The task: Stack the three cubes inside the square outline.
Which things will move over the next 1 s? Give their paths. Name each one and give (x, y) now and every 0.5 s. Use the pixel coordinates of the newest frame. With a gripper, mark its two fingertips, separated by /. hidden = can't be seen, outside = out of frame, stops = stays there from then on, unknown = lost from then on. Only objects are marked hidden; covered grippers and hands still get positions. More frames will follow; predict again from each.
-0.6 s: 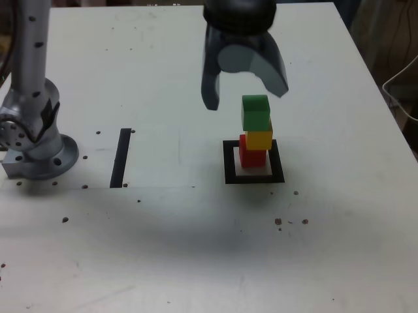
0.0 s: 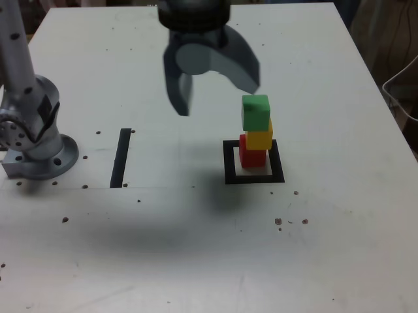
gripper: (252, 109)/(188, 106) (198, 126)/(140, 118) (173, 145)/(118, 135)

